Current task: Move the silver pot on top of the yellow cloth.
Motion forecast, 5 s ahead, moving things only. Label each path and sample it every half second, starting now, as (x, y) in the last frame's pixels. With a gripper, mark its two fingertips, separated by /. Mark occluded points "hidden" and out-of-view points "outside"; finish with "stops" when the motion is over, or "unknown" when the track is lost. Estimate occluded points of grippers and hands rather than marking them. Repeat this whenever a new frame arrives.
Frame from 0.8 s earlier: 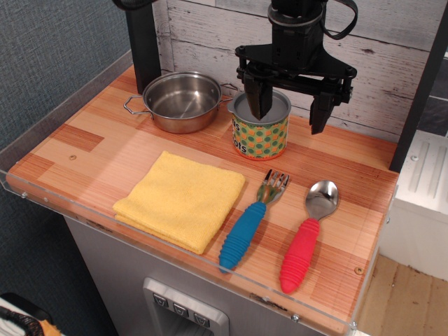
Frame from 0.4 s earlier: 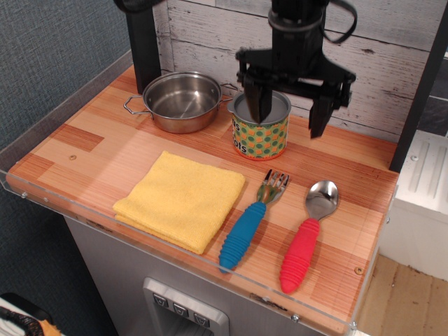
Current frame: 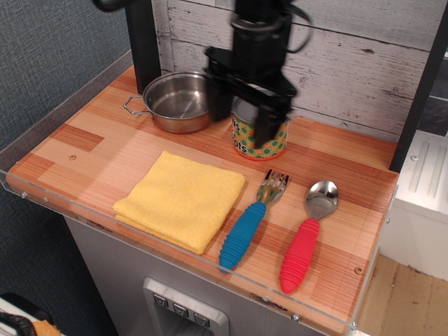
silver pot: (182, 102) (182, 102) (182, 102) (182, 102) (169, 101) (150, 92) (148, 112) (149, 142) (156, 167) (166, 181) (172, 187)
black robot gripper: (219, 120)/(260, 147) (179, 99)/(209, 128) (174, 102)/(194, 129) (179, 114)/(193, 139) (175, 122)/(182, 135) (164, 113)/(168, 121) (168, 136)/(171, 144) (175, 171)/(178, 179) (184, 199)/(188, 207) (191, 212)/(195, 221) (188, 209)/(205, 229)

